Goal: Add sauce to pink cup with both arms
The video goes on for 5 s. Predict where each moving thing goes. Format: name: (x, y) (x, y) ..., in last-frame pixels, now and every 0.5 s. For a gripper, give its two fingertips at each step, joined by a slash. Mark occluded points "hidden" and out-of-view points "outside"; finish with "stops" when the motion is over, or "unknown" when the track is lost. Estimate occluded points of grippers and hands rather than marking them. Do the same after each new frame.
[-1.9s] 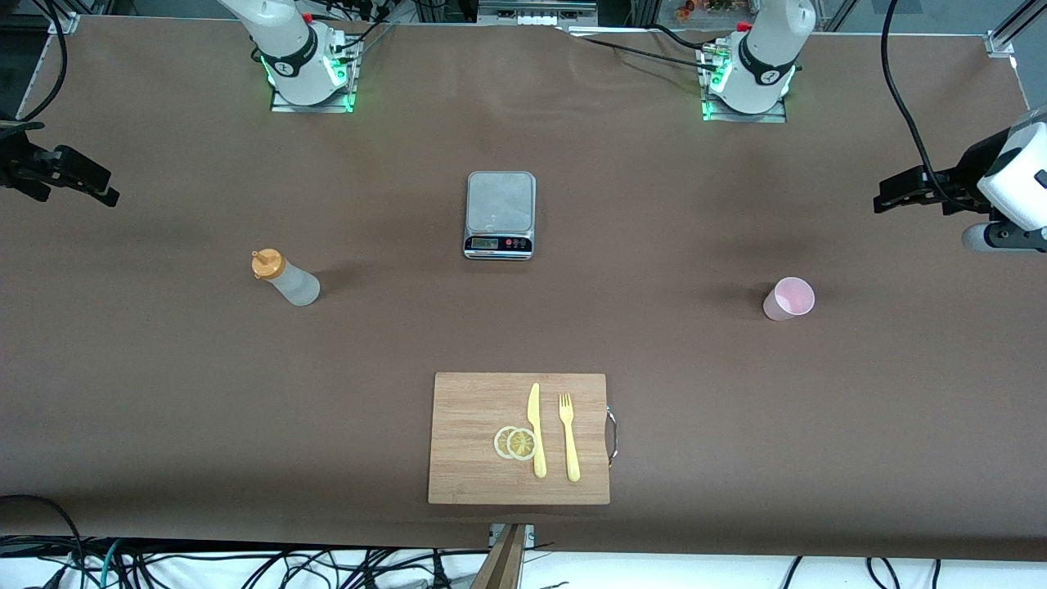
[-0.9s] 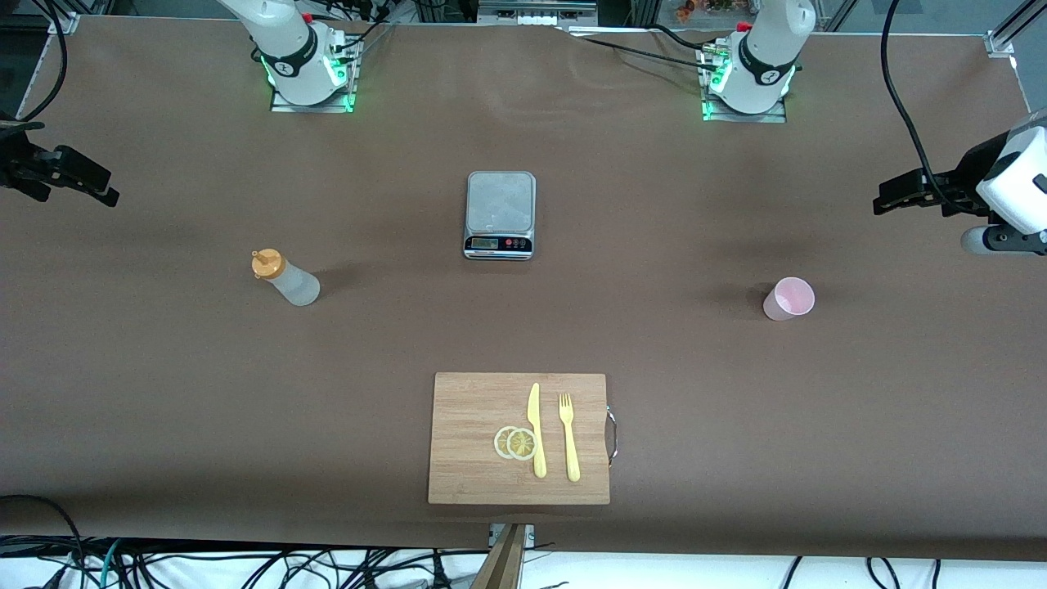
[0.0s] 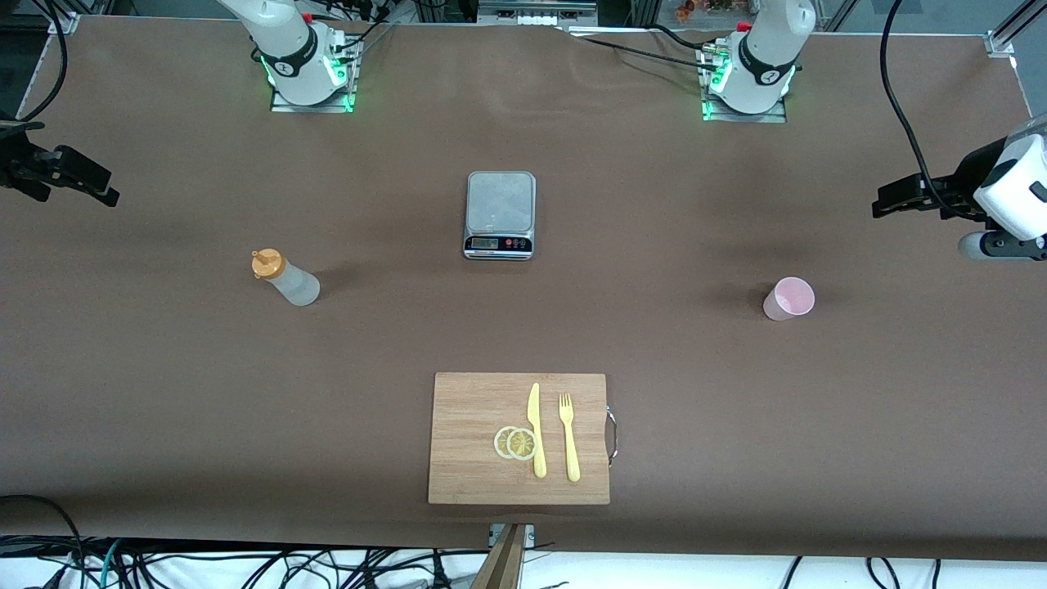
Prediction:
pink cup: (788, 298) (788, 298) (788, 298) (788, 298) (788, 298) (788, 298) (788, 298) (788, 298) (788, 298) (788, 303) (717, 293)
robot's left gripper: (877, 210)/(939, 211) (876, 211)/(938, 211) (875, 212)/(937, 213) (869, 260)/(926, 264) (830, 299)/(879, 302) (807, 298)/(853, 301) (795, 293)/(838, 297) (795, 295)/(828, 298) (802, 299)/(813, 299) (804, 304)/(806, 304) (745, 299)/(746, 300)

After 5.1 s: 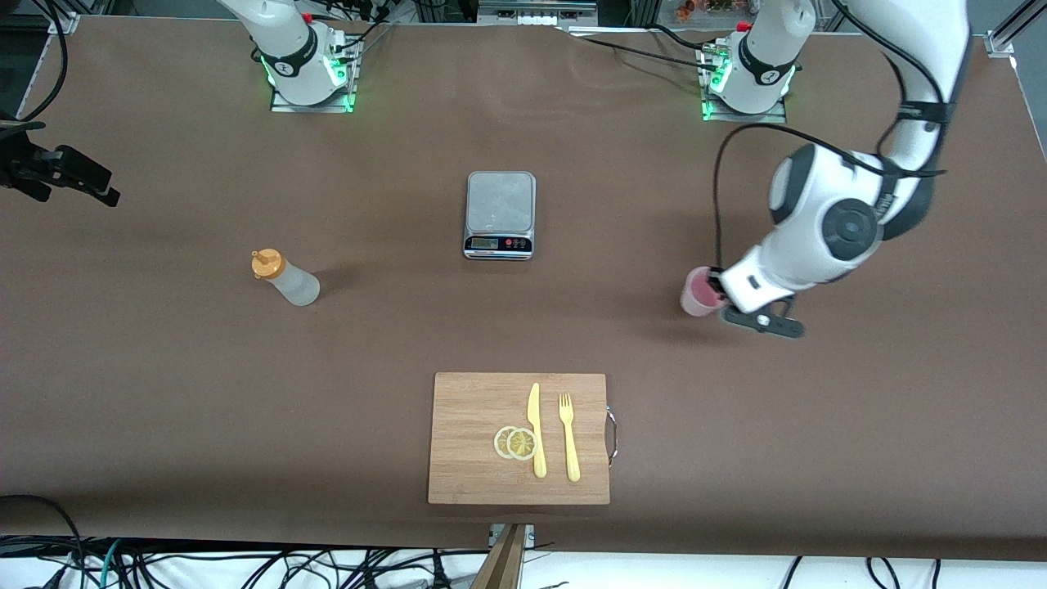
pink cup: (703, 291) hidden hidden hidden hidden (505, 195) stops
robot's left gripper: (723, 294)/(724, 295) (594, 235)/(596, 235) (529, 191)/(530, 192) (519, 193)/(521, 194) (516, 194)/(525, 197) (504, 186)/(542, 195) (570, 197)/(625, 200) (746, 232)/(802, 228) (857, 228)/(916, 227) (873, 215)/(934, 217) (868, 212)/(930, 216)
robot's right gripper: (49, 196)/(113, 201) (49, 196)/(113, 201) (49, 196)/(113, 201) (49, 196)/(113, 201) (49, 196)/(113, 201) (50, 196)/(113, 201) (58, 201)/(121, 206) (101, 235)/(161, 229) (146, 278)/(183, 245) (183, 299)/(194, 252) (238, 296)/(237, 250)

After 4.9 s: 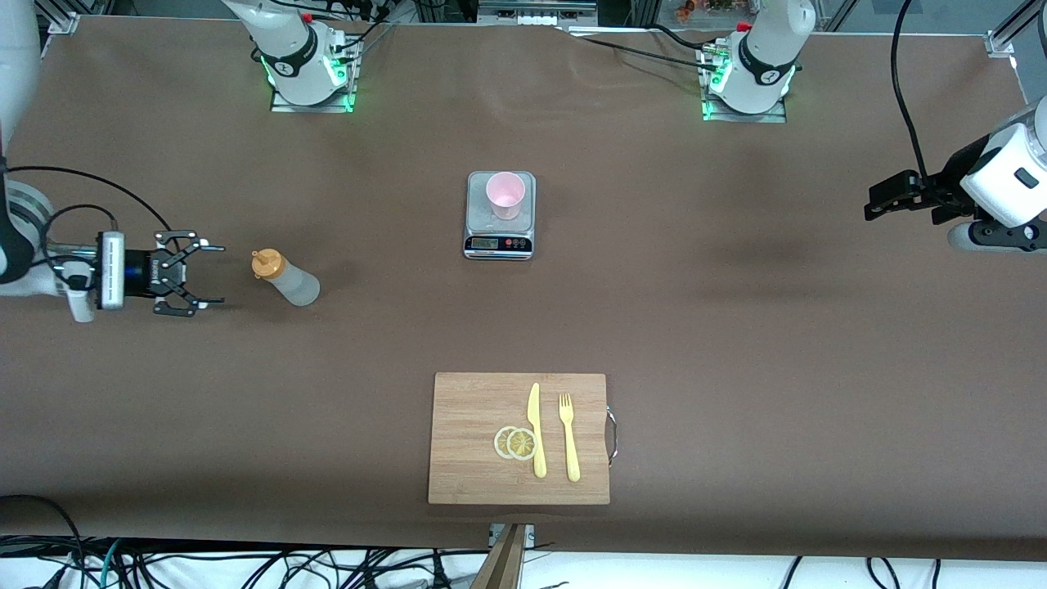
sauce bottle with orange cap: (288, 280) (288, 280) (288, 280) (288, 280) (288, 283) (289, 290) (293, 287) (323, 269) (373, 245) (420, 221) (437, 202)
robot's right gripper: (224, 298)/(225, 251) (258, 292)/(256, 248) (278, 292)/(275, 251) (300, 303)/(295, 262) (312, 296)/(307, 268) (315, 292)/(311, 278) (309, 284)/(304, 270) (331, 268)/(328, 255) (373, 248)/(370, 234) (403, 228)/(402, 214) (418, 210)/(418, 196)

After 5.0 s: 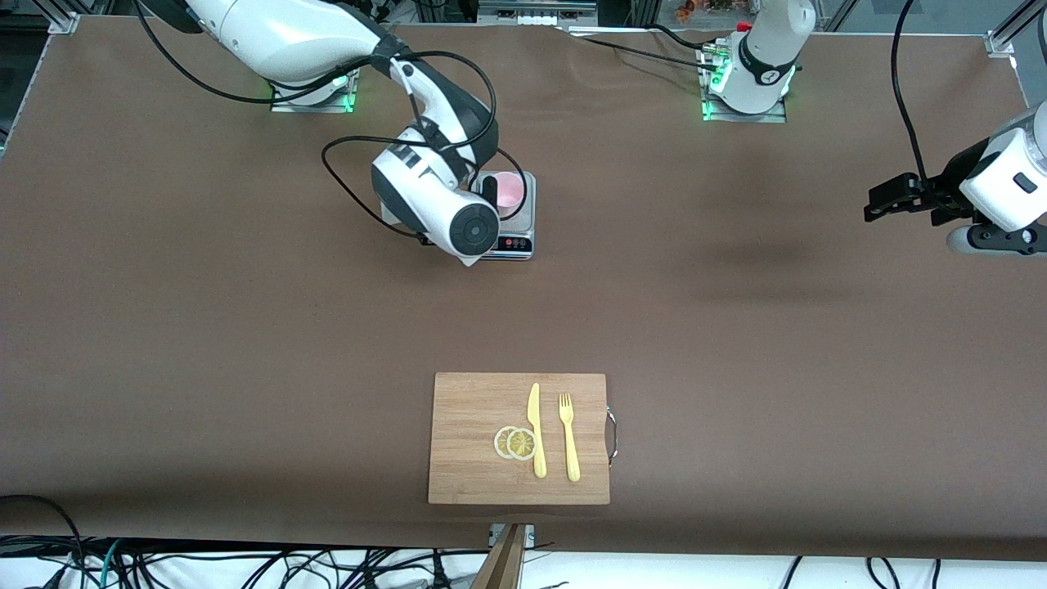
sauce bottle with orange cap: (437, 201) (438, 192) (437, 191) (425, 209) (411, 228) (337, 272) (287, 272) stops
robot's right gripper: (418, 209)/(418, 195) (424, 197)/(425, 183) (423, 200)/(424, 185) (419, 205)/(419, 191) (400, 238)/(398, 224) (353, 273)/(348, 259) (315, 271)/(310, 257) (304, 262)/(299, 250) (306, 268)/(298, 244) (281, 277)/(265, 237) (212, 278)/(198, 232)

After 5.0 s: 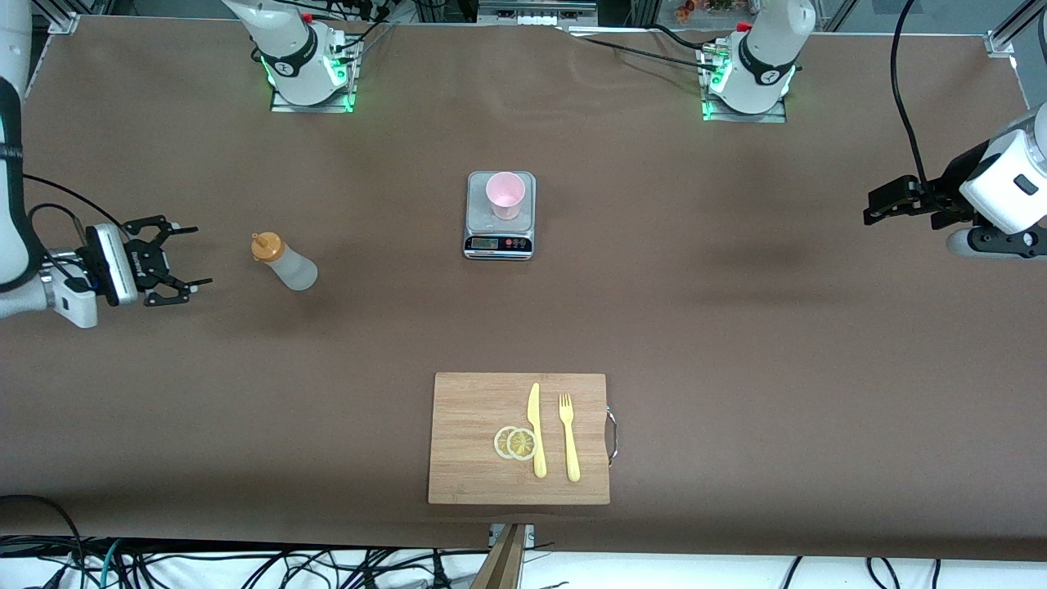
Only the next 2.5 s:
robot's right gripper: (210, 278)/(197, 231) (176, 270)/(186, 221) (155, 266)/(197, 233) (135, 240)/(192, 234) (61, 205)/(122, 215) (55, 192)/(119, 201)

